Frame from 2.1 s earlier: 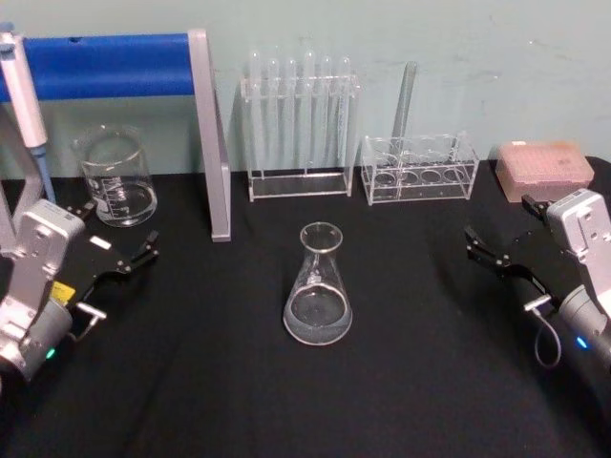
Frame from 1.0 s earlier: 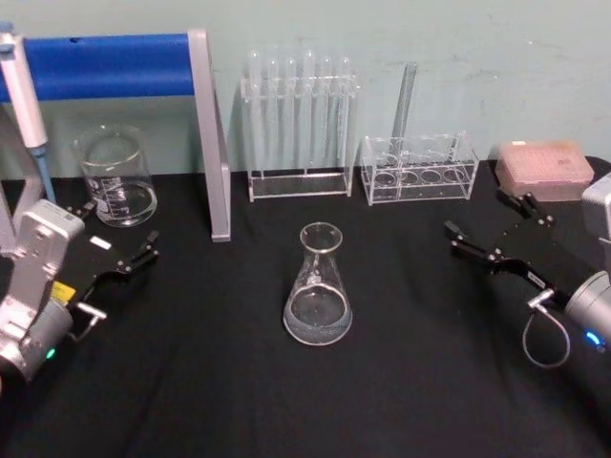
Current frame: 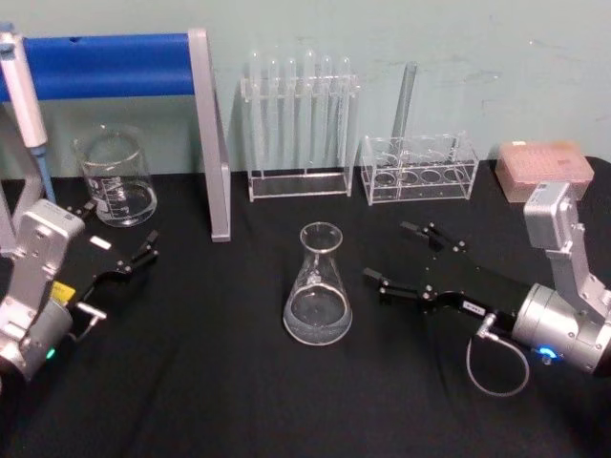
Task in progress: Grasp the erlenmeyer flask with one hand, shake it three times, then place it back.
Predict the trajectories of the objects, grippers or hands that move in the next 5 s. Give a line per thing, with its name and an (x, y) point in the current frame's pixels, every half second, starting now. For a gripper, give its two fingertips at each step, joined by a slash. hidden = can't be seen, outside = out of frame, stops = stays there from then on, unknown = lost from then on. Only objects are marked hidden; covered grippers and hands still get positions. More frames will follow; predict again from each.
glass erlenmeyer flask: (318, 288) (318, 288) (318, 288) (318, 288) (318, 288) (318, 288) (318, 288) (318, 288) (318, 288) (324, 269) (371, 235)
robot's right gripper: (372, 274)/(407, 230) (340, 281)/(372, 236) (316, 278)/(346, 233) (307, 276)/(336, 230) (304, 275)/(333, 229) (302, 274)/(331, 229) (302, 274)/(332, 229) (306, 266)/(326, 235) (310, 261)/(323, 240) (316, 242)/(332, 223) (371, 198)/(392, 181)

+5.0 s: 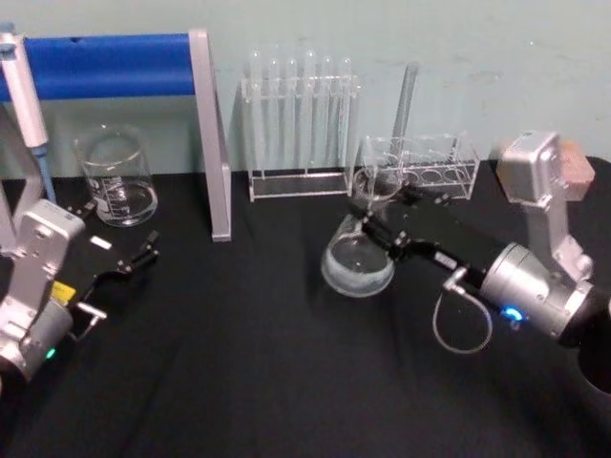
glass erlenmeyer flask: (364, 237) (470, 204) (451, 210) (339, 233) (310, 240) (402, 212) (521, 202) (468, 210) (372, 222) (349, 225) (428, 214)
robot's right gripper: (364, 201)/(385, 184) (473, 169)/(501, 157) (447, 172)/(474, 160) (320, 205)/(342, 185) (290, 211)/(311, 189) (410, 169)/(436, 155) (543, 164)/(575, 155) (482, 168)/(510, 156) (350, 191)/(373, 172) (339, 190)/(361, 172) (445, 168)/(472, 156)

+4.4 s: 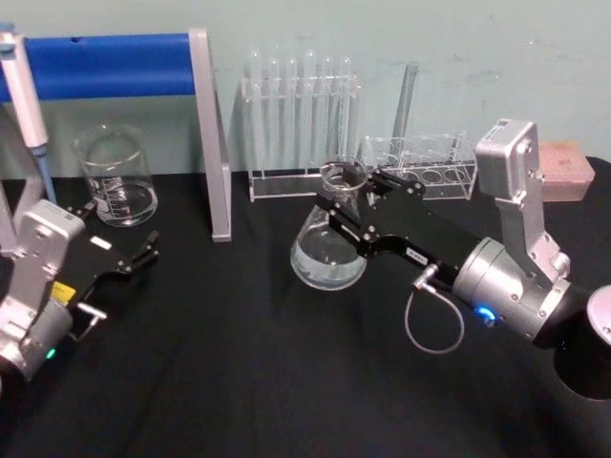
glass erlenmeyer flask: (333, 227) (412, 216) (492, 205) (489, 203) (403, 211) (373, 210) (430, 198) (468, 196) (412, 206) (340, 225) (330, 236)
robot's right gripper: (328, 194)/(350, 175) (420, 171)/(445, 157) (539, 167)/(570, 158) (496, 162)/(525, 152) (355, 187)/(378, 170) (325, 193)/(347, 175) (428, 161)/(454, 148) (493, 164)/(522, 153) (408, 170)/(433, 156) (328, 193)/(349, 176) (326, 201)/(346, 183)

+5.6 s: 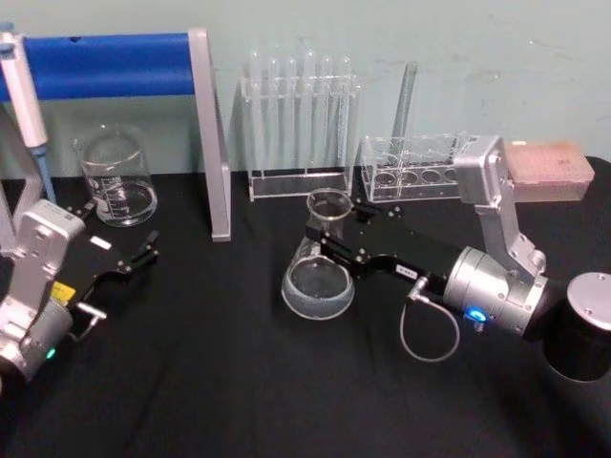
glass erlenmeyer flask: (321, 259) (319, 274) (320, 285) (320, 291) (322, 295) stops
robot's right gripper: (315, 227)/(332, 208) (312, 244)/(328, 225) (312, 255)/(328, 236) (312, 260)/(326, 241) (313, 264)/(328, 245) (312, 266)/(327, 247) (311, 267)/(328, 245) (305, 278)/(336, 237) (305, 279)/(337, 236) (315, 293)/(346, 248) (367, 282)/(404, 241)

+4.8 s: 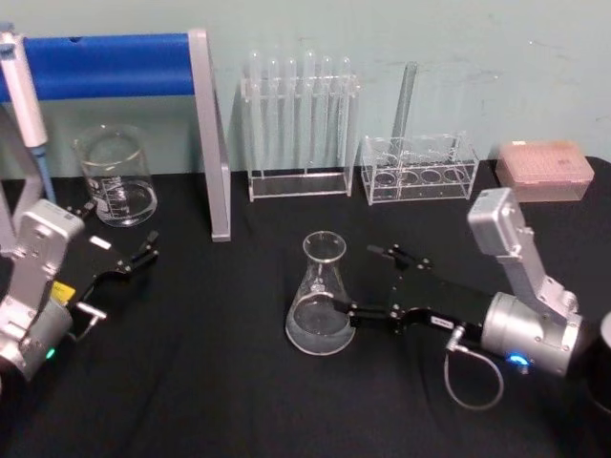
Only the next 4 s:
robot's right gripper: (341, 300)/(373, 254) (408, 225)/(457, 197) (418, 207)/(472, 189) (403, 220)/(454, 201) stops

